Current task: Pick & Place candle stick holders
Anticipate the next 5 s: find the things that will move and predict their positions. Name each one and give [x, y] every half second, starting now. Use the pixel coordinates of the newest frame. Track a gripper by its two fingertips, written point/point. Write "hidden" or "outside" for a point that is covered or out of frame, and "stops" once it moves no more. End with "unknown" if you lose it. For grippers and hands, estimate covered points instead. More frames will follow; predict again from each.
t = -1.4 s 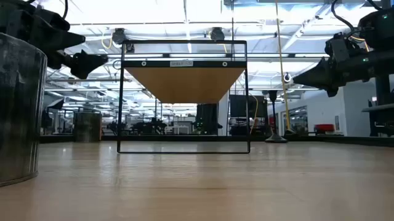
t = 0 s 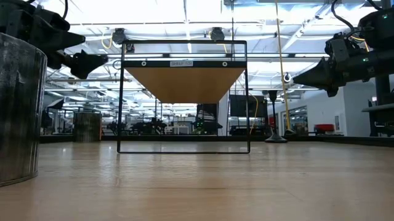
robot's left gripper: [107, 59]/[82, 39] [107, 59]/[82, 39] [107, 59]/[82, 39] [107, 59]/[82, 39] [107, 59]/[82, 39] [111, 50]/[101, 34] [108, 50]/[108, 34] stops
robot's right gripper: [294, 83]/[294, 83] [294, 83]/[294, 83] [294, 83]/[294, 83] [294, 83]/[294, 83] [294, 83]/[294, 83] [295, 84]/[295, 84] [294, 71]/[294, 71] [304, 70]/[304, 70] [295, 70]/[295, 70] [280, 61]/[285, 64] [269, 80]/[283, 82]

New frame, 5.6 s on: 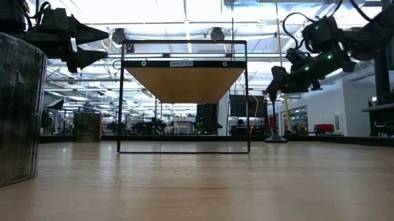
black candlestick holder: [275, 118] [275, 118] [275, 118] [274, 113] [272, 104] [265, 74] [256, 51] [238, 45] [217, 53] [209, 56] [203, 47]
robot's left gripper: [108, 53]/[109, 35] [108, 52]/[109, 35] [108, 52]/[109, 35] [108, 52]/[109, 35] [107, 43]/[104, 20] [98, 22]/outside [99, 23]/outside [99, 23]/outside [107, 39]/[101, 13] [109, 56]/[108, 36] [120, 52]/[121, 33]
robot's right gripper: [266, 91]/[280, 93] [260, 94]/[274, 96] [262, 95]/[272, 96] [263, 94]/[269, 95] [263, 82]/[269, 84] [263, 46]/[269, 49] [255, 21]/[258, 26] [236, 14]/[239, 19] [213, 24]/[217, 29] [204, 26]/[208, 31] [199, 17]/[203, 22]

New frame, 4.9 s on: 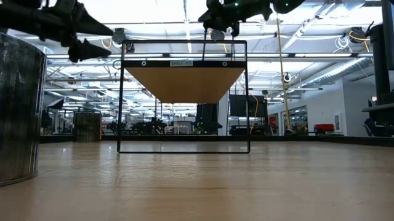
black candlestick holder: [204, 48] [198, 42] [190, 34] [187, 32] [186, 30] [185, 29] [184, 29] [183, 28] [184, 28] [182, 37] [177, 52]
robot's left gripper: [114, 53]/[116, 34] [150, 41]/[154, 22] [173, 40]/[179, 22] [180, 24]/[186, 3] [188, 30]/[195, 10] [189, 30]/[196, 9] [190, 30]/[197, 12] [193, 20]/[195, 16] [194, 18]/[194, 17] [189, 28]/[189, 28] [177, 37]/[177, 37]
robot's right gripper: [199, 19]/[204, 24] [195, 13]/[199, 19] [187, 3]/[190, 10] outside/[185, 7] outside/[184, 4] outside/[183, 4] outside/[182, 1] outside/[182, 2] outside/[183, 3] outside/[183, 7] [190, 0]/[196, 15]

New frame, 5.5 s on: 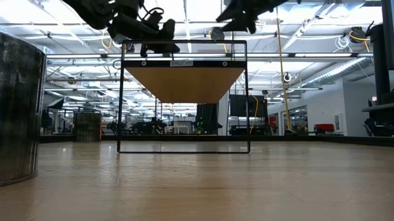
robot's left gripper: [179, 50]/[179, 50] [179, 60]/[179, 60] [179, 62]/[180, 62] [181, 63]/[181, 63] [180, 65]/[181, 65] [179, 65]/[182, 64] [177, 66]/[185, 63] [173, 69]/[183, 65] [164, 62]/[174, 58] [147, 54]/[156, 40] [120, 51]/[130, 28]
robot's right gripper: [217, 22]/[221, 31] [244, 30]/[247, 38] [251, 28]/[253, 36] stops

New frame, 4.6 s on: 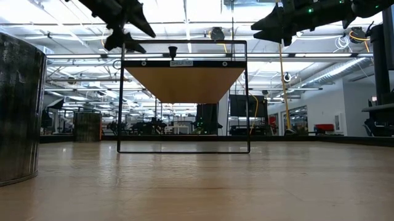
robot's left gripper: [146, 51]/[154, 35] [106, 50]/[118, 25] [32, 40]/[56, 17] outside/[13, 9] outside outside outside outside outside outside outside

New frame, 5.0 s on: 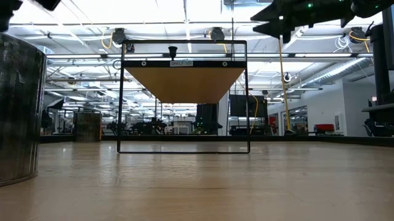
black candlestick holder: hidden hidden [115, 17] [153, 12] [179, 16] [195, 22] stops
robot's left gripper: outside outside outside outside outside outside outside [178, 0]/outside [180, 3]/outside outside outside
robot's right gripper: [250, 18]/[253, 28] [240, 10]/[241, 20] [196, 4]/[199, 12] outside outside outside/[172, 1] outside/[173, 3] [172, 5]/[173, 5] [172, 3]/[172, 3] [173, 5]/[173, 6] [181, 9]/[181, 10]

